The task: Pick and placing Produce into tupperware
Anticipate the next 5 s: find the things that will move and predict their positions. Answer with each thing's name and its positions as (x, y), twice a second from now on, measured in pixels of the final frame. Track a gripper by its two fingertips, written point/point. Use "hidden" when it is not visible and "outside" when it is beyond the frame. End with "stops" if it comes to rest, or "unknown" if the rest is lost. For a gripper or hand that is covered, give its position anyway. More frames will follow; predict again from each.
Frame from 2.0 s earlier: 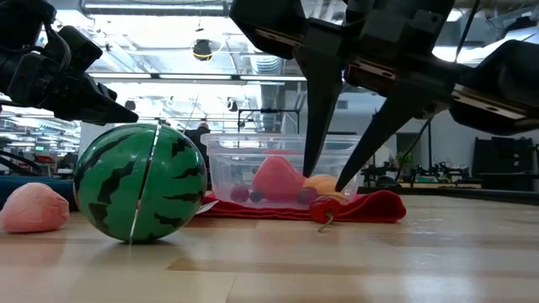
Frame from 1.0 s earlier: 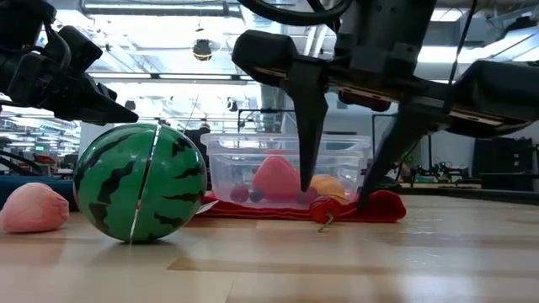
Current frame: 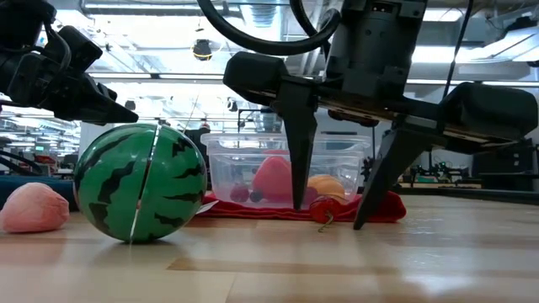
red cherry with stem: (324, 210) (324, 210) (327, 210) (326, 210) (322, 209) (322, 208) (318, 207) (308, 203) (298, 200) (293, 198) (291, 198)
robot's right gripper: (300, 209)/(357, 226) (299, 209)/(356, 226) (316, 213)/(350, 224) (309, 213)/(326, 219) (319, 217)/(322, 218) (321, 217)/(326, 219) (315, 184)/(322, 187) (324, 123)/(331, 125) (312, 116)/(317, 117) (298, 122)/(312, 124) (272, 79)/(334, 101)

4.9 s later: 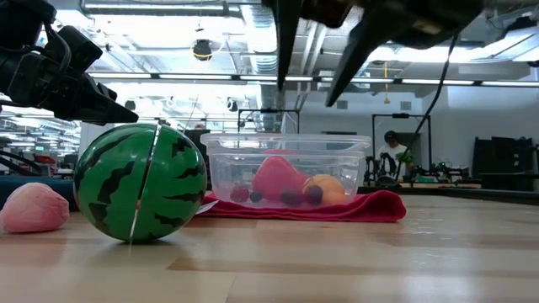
green toy watermelon: (140, 183) (140, 183) (141, 183) (145, 182) (184, 181) (191, 182) (186, 182) (183, 181) (189, 153) (196, 118) (220, 96)
robot's right gripper: (282, 90)/(331, 106) (206, 55)/(303, 104) (139, 82)/(254, 150) (109, 79)/(231, 158) (94, 156)/(222, 228) (133, 177)/(248, 232) (142, 180)/(247, 228) (146, 185)/(238, 227) (131, 180)/(228, 228) (123, 138)/(219, 187) (204, 99)/(286, 129)

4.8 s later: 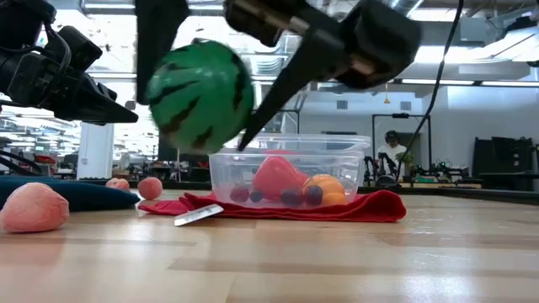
green toy watermelon: (200, 97) (249, 96) (286, 102) (282, 137) (277, 173) stops
robot's right gripper: (154, 101)/(245, 145) (248, 88)/(314, 102) (260, 113)/(311, 115) (261, 122)/(324, 122) (264, 89)/(305, 94) (276, 60)/(283, 61) outside outside outside outside outside

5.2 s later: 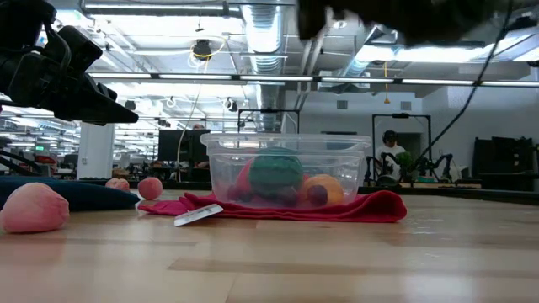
robot's left gripper: (136, 121)/(136, 121) (136, 121)/(136, 121) (136, 121)/(136, 121) (136, 121)/(136, 121) (136, 121)/(136, 121) (136, 121)/(136, 121) (141, 108)/(141, 108) (128, 101)/(128, 101) (103, 35)/(103, 35) (77, 53)/(77, 53) (108, 89)/(90, 84)
robot's right gripper: outside (368, 40)/(361, 48) (401, 75)/(395, 81) (413, 59)/(407, 66) (414, 60)/(408, 67) (415, 74)/(409, 80) (415, 76)/(410, 82) stops

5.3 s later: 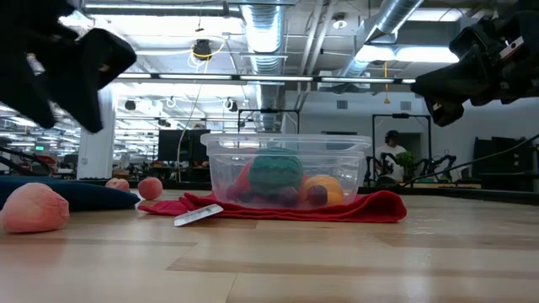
pink toy peach: (35, 209) (35, 209) (35, 209) (35, 209) (35, 209) (35, 209) (36, 208) (40, 207) (48, 204) (55, 202) (57, 201)
robot's left gripper: (99, 127)/(58, 125) (48, 131)/outside (55, 140)/outside (65, 159)/outside (74, 191)/outside (79, 202)/(2, 219) (74, 206)/(15, 218) (71, 206)/(26, 215) (82, 202)/(41, 209) (85, 201)/(47, 208) (87, 200)/(52, 206)

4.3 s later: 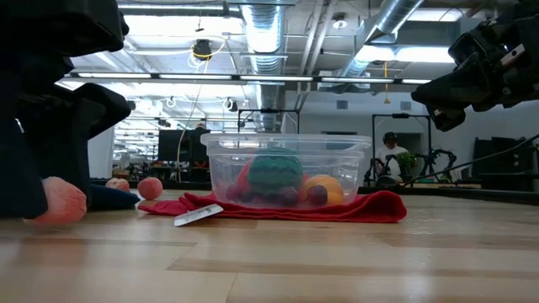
pink toy peach: (54, 202) (56, 201) (59, 200) (60, 200) (62, 199) (67, 196) (87, 184) (142, 129) (208, 83) (233, 125) (238, 178)
robot's left gripper: (85, 201)/(47, 208) (87, 200)/(49, 207) (88, 200)/(54, 206) (88, 201)/(55, 205) (91, 200)/(58, 204) (99, 194)/(69, 197) (102, 193)/(72, 196) (165, 123)/(149, 114) (221, 75)/(224, 67) (237, 129)/(239, 124) (240, 128)/(242, 122)

